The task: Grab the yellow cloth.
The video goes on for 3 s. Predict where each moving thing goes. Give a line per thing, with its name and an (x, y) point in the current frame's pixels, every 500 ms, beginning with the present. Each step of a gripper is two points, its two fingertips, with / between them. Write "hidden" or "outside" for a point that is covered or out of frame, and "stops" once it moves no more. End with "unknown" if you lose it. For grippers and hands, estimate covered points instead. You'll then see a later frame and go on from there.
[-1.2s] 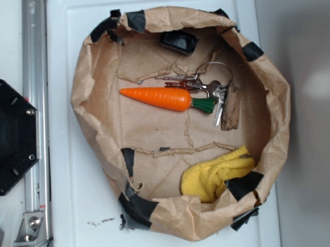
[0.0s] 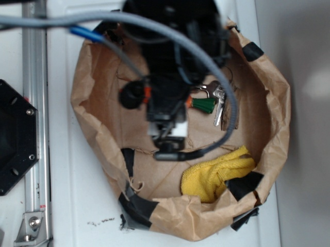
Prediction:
yellow cloth: (216, 175) (216, 176) (217, 181) (219, 188) (214, 189) (207, 177) (161, 116)
robot's right gripper: (180, 65)/(178, 125) (228, 123)/(209, 171) (235, 149)/(215, 193) (245, 169)/(227, 202) (238, 175)/(224, 202) (232, 164)/(222, 189) (163, 98)/(168, 121)

